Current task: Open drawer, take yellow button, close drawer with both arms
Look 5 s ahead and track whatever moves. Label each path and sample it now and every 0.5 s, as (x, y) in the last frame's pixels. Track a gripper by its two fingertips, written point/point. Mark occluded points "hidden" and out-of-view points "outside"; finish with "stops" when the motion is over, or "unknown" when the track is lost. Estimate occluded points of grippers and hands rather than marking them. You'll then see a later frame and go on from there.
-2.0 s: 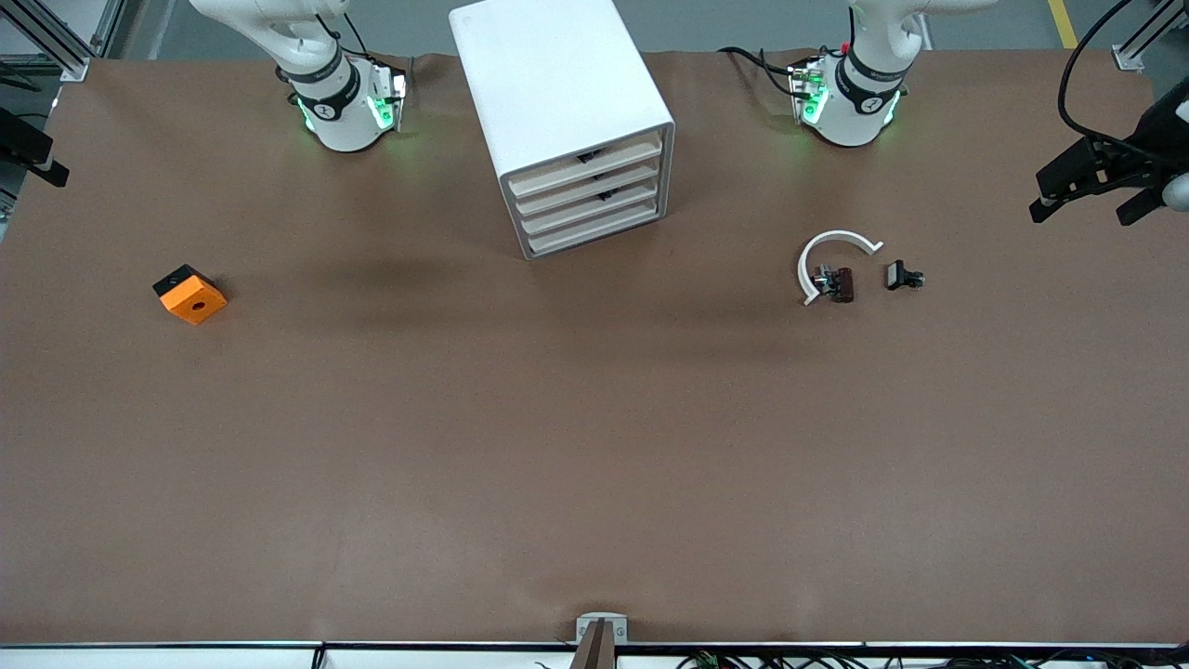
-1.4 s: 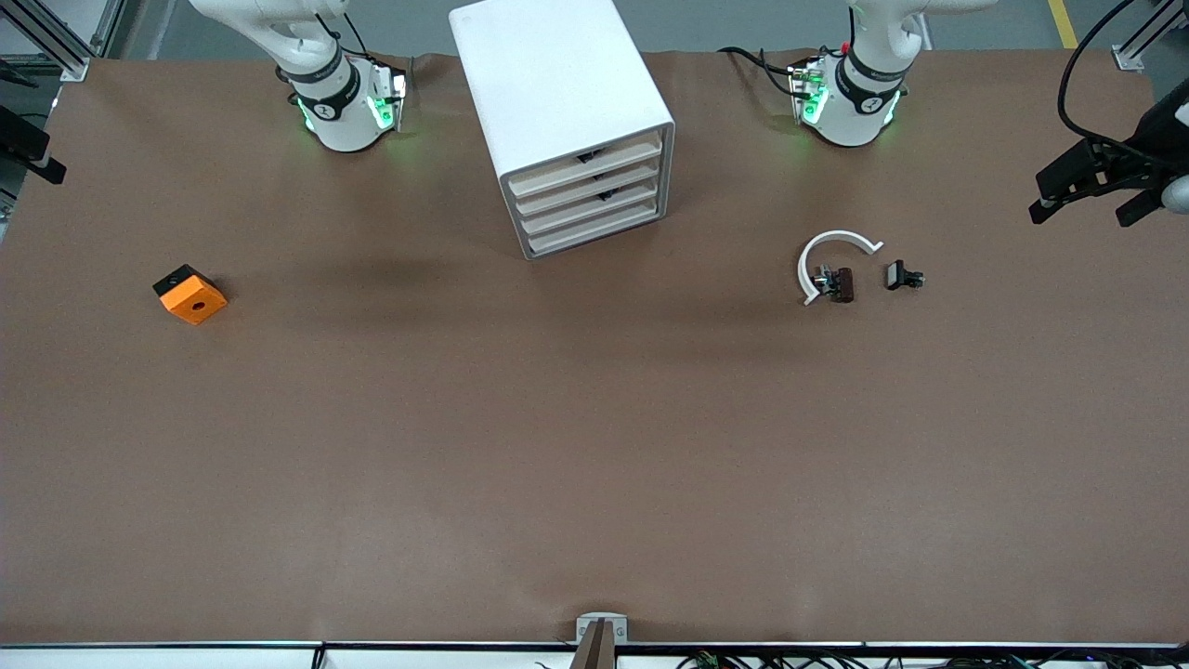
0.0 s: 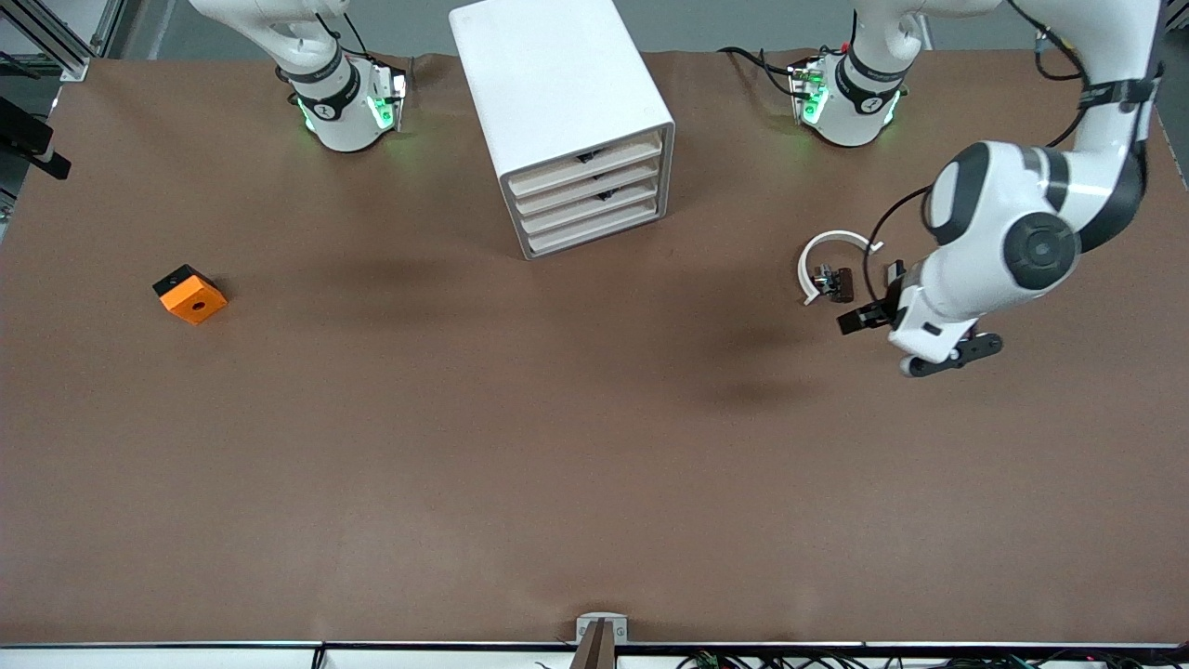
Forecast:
robot's left gripper: (851, 325)/(904, 308) (787, 312)/(835, 279) (725, 304)/(755, 255) (704, 283)/(722, 233) (691, 243)/(702, 201) (664, 202)/(673, 165) (652, 175)/(656, 157) (641, 169)/(643, 153) (637, 160)/(637, 144) (632, 137)/(632, 127) (633, 131)/(633, 129)

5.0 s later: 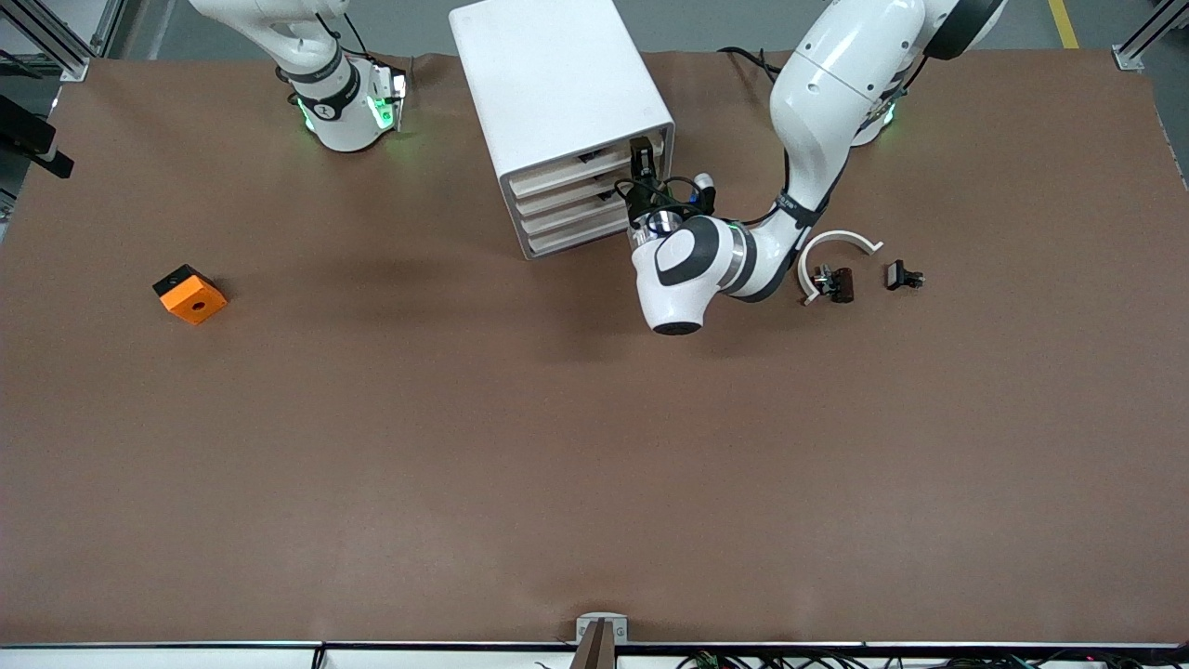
white cabinet drawer: (561, 95) (572, 129) (583, 157) (595, 182) (601, 193) stops
yellow button with black base: hidden (606, 169) (613, 193) (627, 219) (634, 231) stops
robot's left gripper: (633, 132)/(633, 129) (645, 155)/(645, 152) (655, 193)/(655, 188) (670, 223)/(671, 218) (676, 231)/(677, 224) (680, 248)/(682, 218) (688, 265)/(698, 223) (707, 281)/(735, 237) (736, 332)/(774, 292) (746, 395)/(784, 357) (752, 422)/(797, 391)
robot's right gripper: outside/(68, 171) (21, 201)/(97, 202) (54, 238)/(126, 238) (83, 277)/(149, 280) (190, 269)/(248, 295) (364, 217)/(413, 258) (499, 164)/(543, 206) (577, 186)/(618, 226) (601, 201)/(638, 241) (610, 214)/(646, 253) (615, 223)/(646, 257)

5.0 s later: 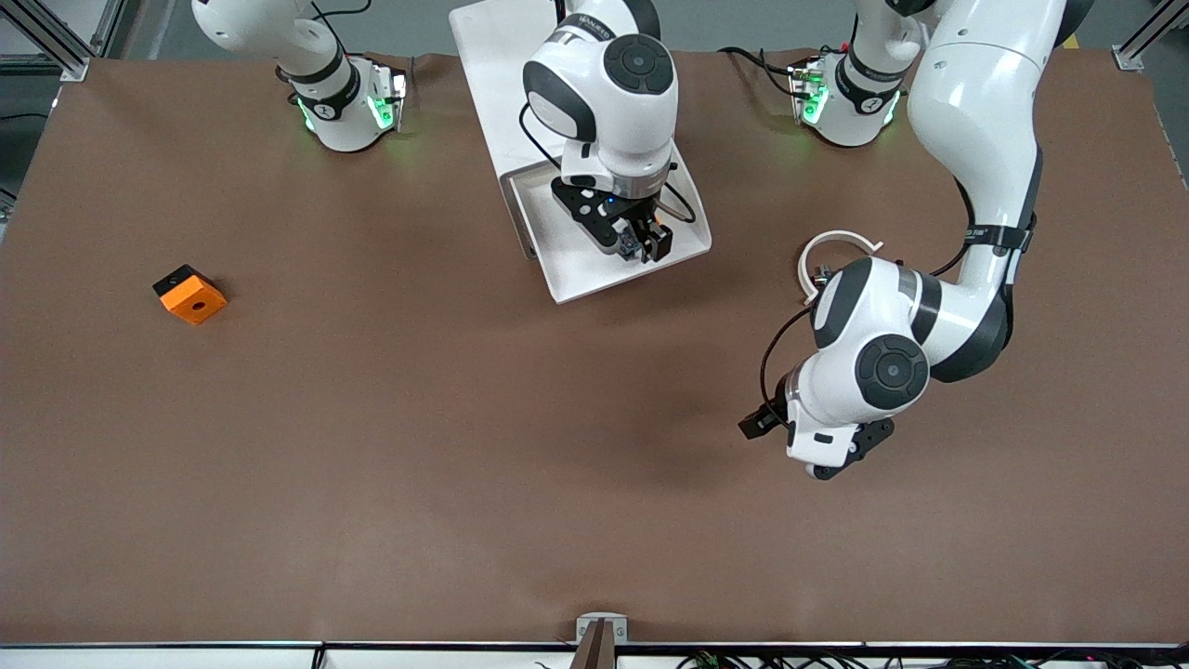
white cabinet drawer: (602, 197) (602, 197) (602, 197) (602, 197) (600, 194) (588, 170) (578, 146) (569, 122) (566, 113) (564, 104) (561, 95)
yellow button with black base: (635, 236) (635, 236) (629, 236) (521, 245) (353, 305) (236, 369) (220, 394) (203, 419) (206, 420) stops
robot's left gripper: (751, 421)/(796, 390) (742, 414)/(790, 385) (713, 374)/(764, 350) (676, 330)/(728, 313) (638, 295)/(690, 281) (611, 263)/(662, 249) (594, 231)/(643, 215) (581, 209)/(628, 190) (574, 201)/(620, 180) (575, 190)/(620, 168) (574, 192)/(619, 169)
robot's right gripper: (614, 222)/(647, 257) (624, 234)/(639, 250) (611, 236)/(628, 252) (499, 247)/(523, 261) (333, 314)/(360, 321) (216, 381)/(242, 384) (175, 410)/(198, 413) (186, 427)/(207, 429) (191, 428)/(211, 431) stops

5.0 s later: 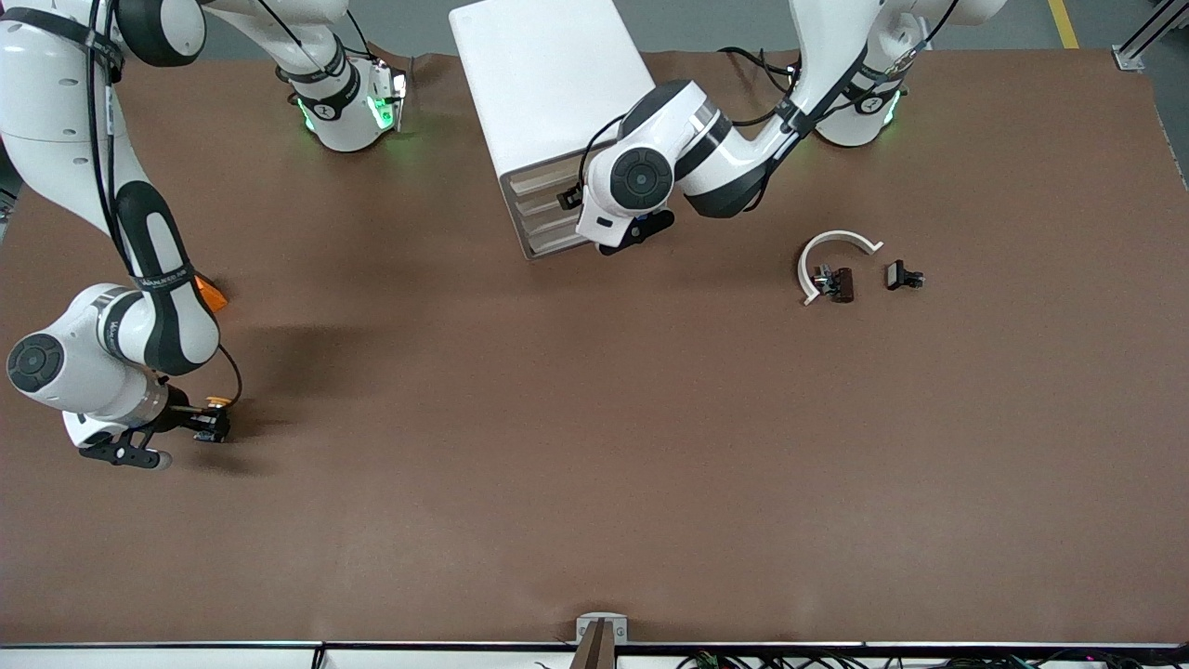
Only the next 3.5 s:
robot's left gripper: (574, 194)/(620, 171) (607, 270)/(652, 241) (702, 350)/(747, 318) (811, 350)/(866, 326) (898, 265)/(967, 253) (1004, 209)/(1076, 206) (1024, 204)/(1102, 204) (1013, 213)/(1093, 215)
robot's right gripper: (195, 426)/(221, 431) (176, 426)/(223, 434) (121, 386)/(176, 392) (71, 327)/(134, 330) (64, 314)/(135, 313) (34, 300)/(110, 298) (11, 260)/(88, 259) (25, 216)/(101, 212)

